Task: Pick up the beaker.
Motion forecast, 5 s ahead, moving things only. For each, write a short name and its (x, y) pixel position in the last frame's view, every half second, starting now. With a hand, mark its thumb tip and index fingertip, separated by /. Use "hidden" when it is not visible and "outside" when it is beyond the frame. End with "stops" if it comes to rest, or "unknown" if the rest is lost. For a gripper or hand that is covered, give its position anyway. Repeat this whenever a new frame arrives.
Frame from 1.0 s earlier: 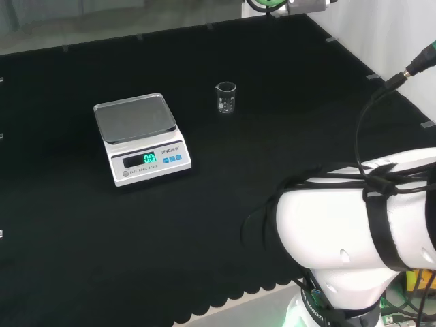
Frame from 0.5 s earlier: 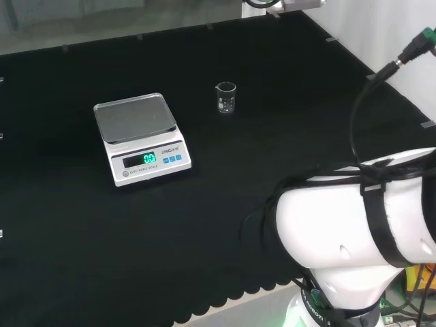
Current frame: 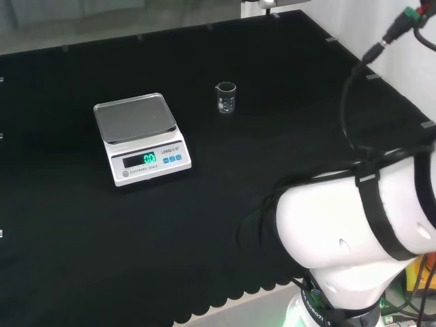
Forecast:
white robot hand: outside (187, 12)/(251, 15) (193, 25)/(251, 25) (200, 21)/(253, 22) (206, 32)/(254, 31) (206, 50)/(252, 48) (202, 68)/(249, 63) (199, 82)/(245, 76) (202, 91)/(245, 84) (212, 100)/(249, 87) (220, 106)/(249, 92)

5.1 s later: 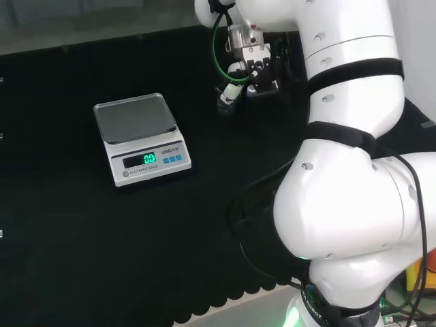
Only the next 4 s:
small glass beaker: (225, 99) (225, 100) (225, 100) (225, 100) (224, 100) (223, 101) (222, 97) (221, 90) (220, 84)
white robot hand: (221, 108)/(249, 93) (220, 111)/(245, 97) (217, 107)/(240, 94) (214, 99)/(235, 88) (211, 99)/(233, 87) (208, 104)/(232, 89) (206, 101)/(231, 85) (205, 93)/(229, 78) (204, 87)/(228, 72)

